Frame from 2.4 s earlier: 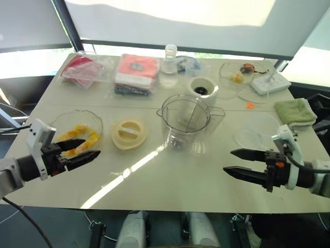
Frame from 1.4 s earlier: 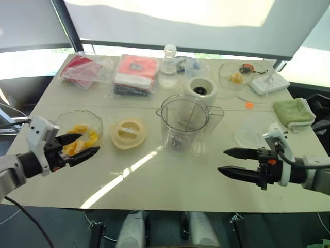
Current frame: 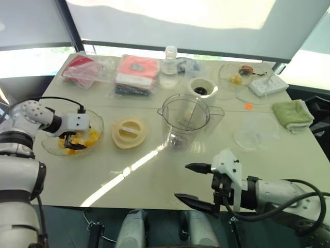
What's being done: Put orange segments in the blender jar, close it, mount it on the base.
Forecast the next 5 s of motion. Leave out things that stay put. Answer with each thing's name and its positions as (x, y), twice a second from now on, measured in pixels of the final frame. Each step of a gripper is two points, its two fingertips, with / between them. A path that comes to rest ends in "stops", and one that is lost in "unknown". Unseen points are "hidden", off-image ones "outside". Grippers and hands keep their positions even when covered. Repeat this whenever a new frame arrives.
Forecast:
orange segment: (93, 136) (93, 136) (95, 134) (95, 131) (95, 131) (95, 131) (95, 131) (96, 129) (95, 128) (102, 105) (114, 67)
left gripper: (84, 134)/(87, 147) (86, 137)/(88, 147) (90, 135)/(93, 142) (92, 133)/(94, 141) (87, 132)/(90, 137) (89, 125)/(93, 135) (92, 122)/(98, 133) (93, 125)/(101, 135) (94, 127)/(99, 132) (103, 106)/(107, 110) (118, 69)/(122, 74)
right gripper: (185, 166)/(174, 194) (182, 171)/(171, 201) (180, 174)/(169, 204) (178, 174)/(167, 205) (174, 171)/(164, 200) (173, 169)/(162, 198) (173, 168)/(162, 196) (172, 169)/(161, 197) (172, 169)/(160, 196) (184, 159)/(171, 183) (206, 144)/(191, 163)

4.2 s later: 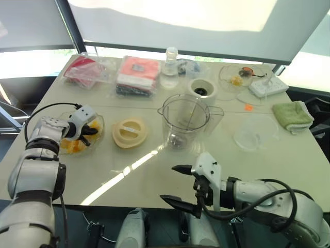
orange segment: (94, 128) (106, 90) (130, 66) (187, 103) (184, 139) (182, 139) (180, 139) stops
left gripper: (94, 128)/(98, 132) (109, 91)/(113, 96) (134, 68)/(139, 74) (190, 93)/(194, 103) (194, 87)/(193, 107) (166, 74)/(176, 96) (168, 110)/(176, 136) (165, 111)/(174, 137) (165, 111)/(174, 136) (165, 112)/(174, 136) (162, 112)/(172, 137)
right gripper: (171, 168)/(159, 195) (193, 153)/(179, 175) (214, 142)/(198, 160) (227, 146)/(208, 161) (236, 144)/(215, 157) (275, 146)/(250, 150) (302, 151)/(279, 151) (292, 144)/(268, 145) (285, 138)/(263, 140) (281, 134)/(265, 136) (275, 131)/(268, 132)

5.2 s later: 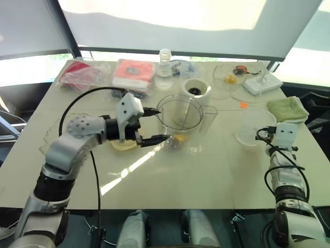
clear plastic measuring cup: (255, 128) (235, 94) (212, 71) (200, 78) (200, 81) (201, 82) (210, 77) (256, 60) (283, 106) (263, 126) (258, 125)
left gripper: (161, 112)/(171, 136) (146, 105)/(156, 128) (136, 101)/(147, 123) (137, 102)/(148, 123) (140, 102)/(151, 123) (142, 101)/(153, 123) (145, 97)/(156, 119) (153, 88)/(163, 111) (147, 86)/(160, 107) (135, 103)/(149, 122) (138, 105)/(152, 124)
right gripper: (274, 130)/(269, 131) (256, 85)/(252, 88) (235, 51)/(232, 56) (213, 48)/(212, 53) (211, 46)/(210, 51) (210, 45)/(209, 50) (225, 51)/(223, 55) (278, 63)/(274, 67) (294, 117)/(289, 118) (276, 133)/(271, 133) (279, 135)/(265, 132)

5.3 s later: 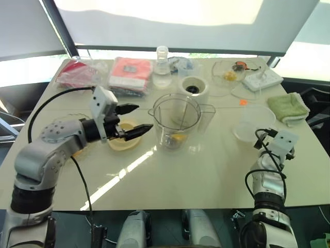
orange segment: (178, 137) (180, 137) (181, 137) (183, 138) (186, 138) (186, 138) (185, 138) (184, 138) stops
clear plastic measuring cup: (255, 124) (257, 125) (257, 126) (259, 127) (263, 129) (263, 129) (262, 129) stops
beige blender lid: (124, 135) (126, 135) (126, 134) (127, 134) (131, 130) (133, 122) (145, 78) (193, 71) (188, 102) (183, 111) (180, 115)
clear blender jar: (177, 122) (179, 122) (179, 122) (182, 122) (186, 123) (186, 123) (186, 123) (184, 122) (184, 123) (182, 124) (181, 124)
left gripper: (139, 106)/(153, 125) (134, 107)/(147, 125) (124, 108)/(133, 124) (126, 117)/(129, 130) (131, 121)/(133, 132) (134, 116)/(136, 122) (147, 72)/(149, 80) (195, 61)/(195, 72) (191, 96)/(189, 104) (187, 105)/(183, 113) (185, 109)/(181, 117)
right gripper: (281, 136)/(261, 132) (293, 142)/(263, 139) (287, 145)/(256, 147) (253, 144)/(230, 155) (234, 140)/(214, 154) (230, 140)/(210, 152) (223, 141)/(204, 150) (227, 133)/(206, 139) (229, 127)/(207, 132) (223, 122)/(202, 129) (215, 120)/(203, 124)

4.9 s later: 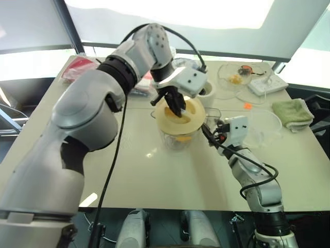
beige blender lid: (180, 115) (180, 115) (181, 115) (184, 116) (184, 118) (180, 121) (179, 121) (179, 122) (182, 120) (180, 120) (184, 115)
left gripper: (185, 109)/(181, 117) (185, 109)/(181, 118) (184, 109)/(183, 117) (186, 109)/(187, 116) (188, 111)/(189, 117) (183, 113)/(183, 121) (182, 114)/(181, 123) (181, 115)/(182, 123) (184, 114)/(187, 120) (180, 111)/(184, 126) (194, 35)/(199, 52)
right gripper: (217, 120)/(203, 125) (210, 121)/(204, 124) (209, 122)/(204, 125) (211, 123)/(206, 126) (212, 123)/(206, 126) (209, 123)/(203, 126) (208, 123)/(202, 126) (208, 123)/(202, 126) (210, 124)/(204, 127) (208, 123)/(203, 127) (212, 120)/(207, 123)

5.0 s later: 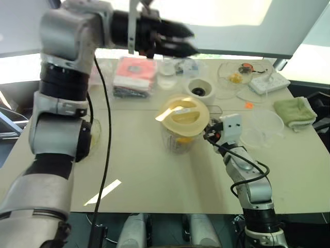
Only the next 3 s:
orange segment: (184, 140) (203, 105) (223, 61) (208, 75) (210, 76) (208, 81) (207, 82)
beige blender lid: (184, 115) (212, 64) (244, 0) (219, 23) (222, 26) (214, 35) (213, 37)
clear blender jar: (184, 126) (205, 86) (228, 38) (210, 56) (212, 57) (208, 63) (207, 64)
left gripper: (194, 35)/(199, 52) (161, 61)/(169, 74) (138, 106)/(147, 118) (140, 109)/(150, 119) (143, 111)/(153, 121) stops
right gripper: (212, 120)/(207, 123) (235, 81)/(230, 85) (259, 33)/(255, 36) (237, 48)/(233, 51) (239, 50)/(235, 53) (234, 58)/(229, 61) (234, 62)/(227, 66)

